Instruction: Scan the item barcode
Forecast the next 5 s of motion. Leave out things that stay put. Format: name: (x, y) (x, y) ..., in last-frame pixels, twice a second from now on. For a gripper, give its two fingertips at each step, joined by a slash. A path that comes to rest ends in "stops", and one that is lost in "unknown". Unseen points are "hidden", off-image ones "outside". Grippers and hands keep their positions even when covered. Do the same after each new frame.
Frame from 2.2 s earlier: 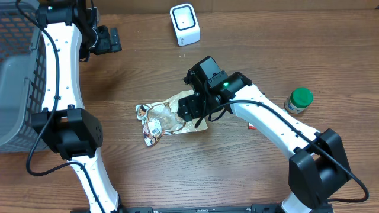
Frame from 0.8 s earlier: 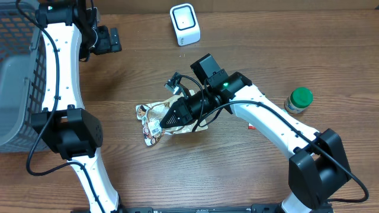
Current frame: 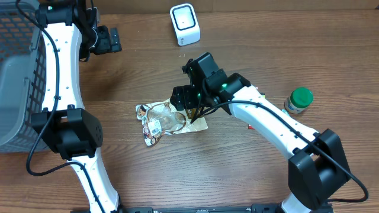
beige snack pouch: (171, 117) (171, 117) (178, 117) (185, 114) (186, 114) (187, 112) (180, 93) (176, 59) (176, 2) (187, 4) (190, 6)
robot's right gripper: (172, 102)/(192, 99) (178, 117)/(198, 112) (191, 120)/(204, 116) (191, 108)/(209, 103) (192, 112)/(210, 106) (200, 113)/(205, 112) (192, 87)/(197, 86) (186, 62)/(191, 61) outside outside (197, 1)/outside

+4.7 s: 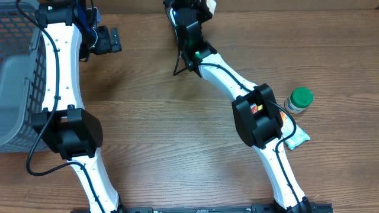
beige snack pouch: (192, 4) (189, 8) (181, 11) (177, 14) (179, 20) (189, 50) (211, 106) (216, 118) stops
robot's right gripper: outside (191, 10)/(194, 7) (183, 16)/(186, 14) (178, 26)/(181, 23) (186, 13)/(189, 10) (209, 78)/(213, 75) (222, 90)/(248, 78) stops

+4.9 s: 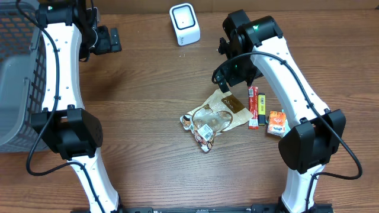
robot's right gripper: (223, 90)/(249, 78) (223, 90)/(249, 78) (223, 90)/(249, 78) (222, 77)/(250, 64) (267, 74)/(311, 54) (303, 115)/(356, 97) (282, 124)/(327, 109) (267, 120)/(298, 110) (261, 122)/(288, 118) stops

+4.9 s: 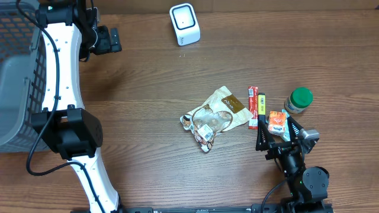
robot's left gripper: (90, 56)/(119, 50) (90, 56)/(119, 50) (90, 56)/(119, 50) (85, 51)/(115, 44) (7, 63)/(62, 54) (62, 126)/(103, 118) (78, 129)/(113, 122) (73, 107)/(109, 101) (62, 108)/(101, 104) (71, 118)/(108, 114) (88, 124)/(120, 119)

